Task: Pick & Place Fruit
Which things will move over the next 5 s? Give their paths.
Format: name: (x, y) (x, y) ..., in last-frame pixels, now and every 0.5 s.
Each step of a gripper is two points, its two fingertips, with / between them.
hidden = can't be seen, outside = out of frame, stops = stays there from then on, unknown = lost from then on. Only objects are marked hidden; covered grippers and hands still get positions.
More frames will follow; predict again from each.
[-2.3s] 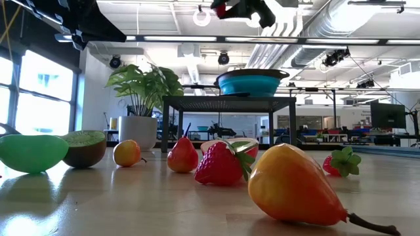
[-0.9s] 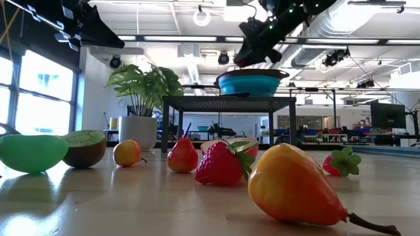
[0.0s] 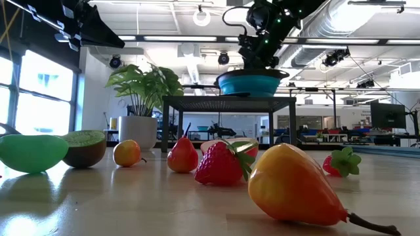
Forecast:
robot's left gripper: (125, 44)/(125, 44) (125, 45)/(125, 45) (125, 45)/(125, 45) (124, 45)/(124, 45) (124, 44)/(124, 44) (124, 44)/(124, 44) (126, 41)/(126, 41) (123, 8)/(123, 8) (109, 3)/(109, 3) (106, 14)/(106, 14) (106, 18)/(106, 18)
robot's right gripper: (242, 82)/(246, 82) (236, 77)/(242, 77) (235, 53)/(241, 55) (231, 26)/(235, 30) (231, 11)/(234, 17) outside outside outside outside outside outside

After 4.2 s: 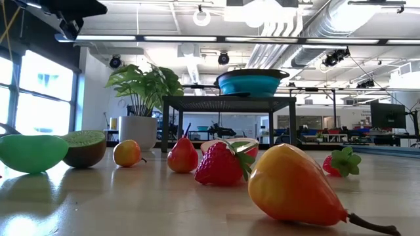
robot's left gripper: (107, 10)/(107, 10) (106, 16)/(106, 16) (106, 18)/(106, 18) (106, 18)/(106, 18) (106, 18)/(106, 18) (105, 19)/(105, 19) (104, 23)/(104, 23) stops
robot's right gripper: outside outside outside/(271, 2) outside/(266, 11) (316, 40)/(283, 56) (350, 98)/(303, 101) (373, 136)/(316, 132) (376, 153)/(316, 145) (389, 175)/(328, 164) (368, 172)/(334, 166) (350, 169)/(340, 167)

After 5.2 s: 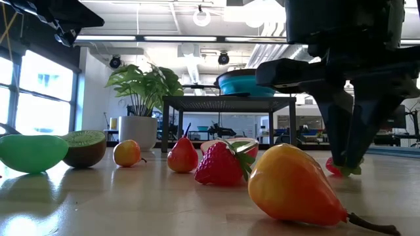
small strawberry with green leaves: (343, 164) (346, 158) (291, 96) (221, 17) hidden hidden hidden (240, 38) (251, 64) hidden hidden
robot's right gripper: (348, 168)/(342, 167) (340, 159)/(340, 159) (285, 92)/(285, 92) (212, 4)/(212, 4) outside outside outside (234, 32)/(234, 32) (247, 60)/(247, 60) (250, 75)/(250, 75) (250, 74)/(251, 74)

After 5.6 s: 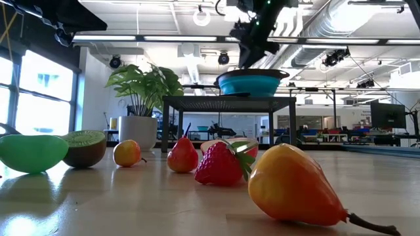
robot's left gripper: (108, 27)/(108, 27) (108, 27)/(108, 27) (107, 26)/(107, 26) (100, 26)/(100, 26) (82, 20)/(82, 20) (70, 26)/(70, 26) (53, 48)/(53, 48) (58, 63)/(57, 63) (64, 71)/(53, 58) (69, 79)/(45, 41) (75, 71)/(66, 21)
robot's right gripper: (242, 68)/(247, 69) (219, 36)/(222, 40) (200, 9)/(202, 13) outside outside outside outside outside outside outside outside

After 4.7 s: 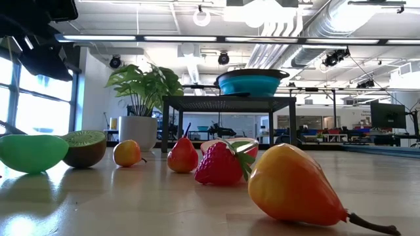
kiwi half: (83, 149) (83, 149) (83, 149) (83, 149) (83, 149) (83, 149) (83, 149) (80, 148) (76, 141) (72, 133) (76, 94)
green bowl-shaped fruit half: (31, 153) (31, 153) (31, 153) (31, 153) (31, 153) (31, 153) (29, 153) (23, 152) (20, 152) stops
robot's left gripper: (71, 78)/(51, 37) (90, 54)/outside (75, 82)/(93, 54) (76, 109)/(105, 89) (69, 137)/(98, 127) (77, 151)/(98, 146) (73, 165)/(91, 169) (73, 165)/(87, 170) (75, 166)/(87, 169) (69, 156)/(79, 157) (71, 125)/(80, 121)

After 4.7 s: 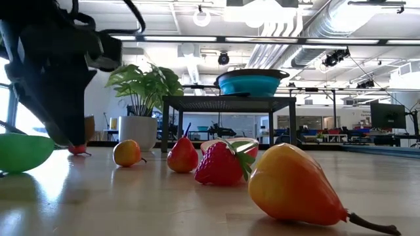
kiwi half: (70, 129) (80, 71) hidden hidden hidden hidden hidden hidden hidden hidden hidden
robot's left gripper: (70, 146)/(80, 146) (78, 102)/(87, 90) (105, 18)/outside outside outside outside outside outside outside outside outside

